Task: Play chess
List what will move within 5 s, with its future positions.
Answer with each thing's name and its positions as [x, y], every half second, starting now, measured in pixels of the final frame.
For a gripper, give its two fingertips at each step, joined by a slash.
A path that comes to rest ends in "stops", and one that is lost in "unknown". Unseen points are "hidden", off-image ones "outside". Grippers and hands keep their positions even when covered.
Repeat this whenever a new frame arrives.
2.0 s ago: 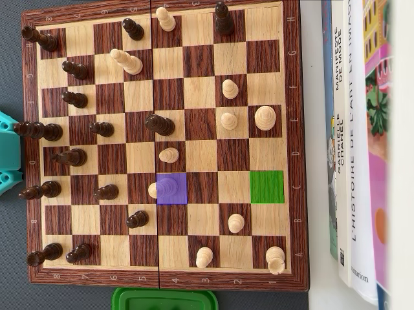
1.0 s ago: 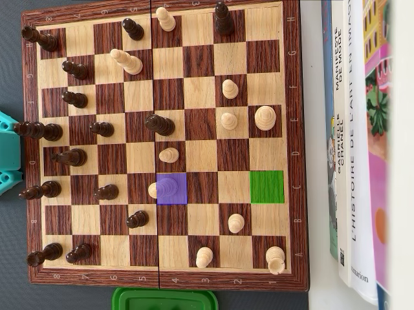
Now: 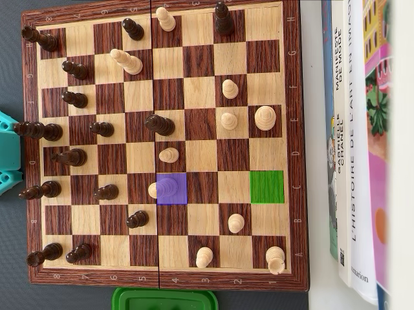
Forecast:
gripper: outside outside outside outside outside outside [98, 176]/[96, 205] [99, 179]/[98, 201] [126, 167]/[127, 186] [148, 183]/[147, 202] [150, 182]/[149, 200]

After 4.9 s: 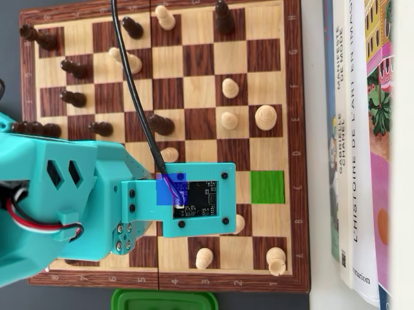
gripper: [149, 182]/[149, 200] [150, 174]/[150, 192] [159, 175]/[159, 193] [161, 177]/[161, 194] [161, 177]/[160, 194] [161, 177]/[160, 187] [160, 177]/[160, 185] [166, 179]/[165, 187] [188, 183]/[188, 192] [220, 177]/[220, 185] [253, 173]/[253, 182]

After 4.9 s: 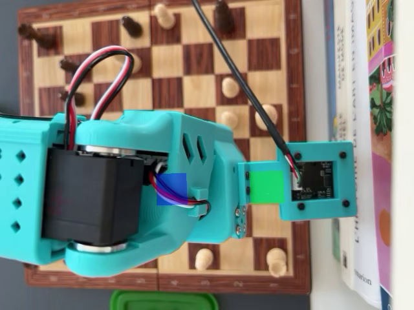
gripper: [246, 173]/[246, 181] [266, 174]/[266, 182] [266, 174]/[266, 182] [266, 174]/[266, 182] [265, 174]/[266, 190] [265, 174]/[265, 192] [266, 174]/[266, 197] [241, 174]/[241, 200] [179, 169]/[179, 197] [145, 166]/[144, 194] [144, 150]/[144, 179]

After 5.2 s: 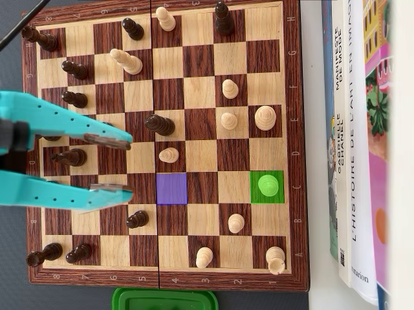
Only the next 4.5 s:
gripper: [138, 147]/[137, 176] [137, 131]/[137, 158] [119, 115]/[119, 148] outside outside outside outside stops

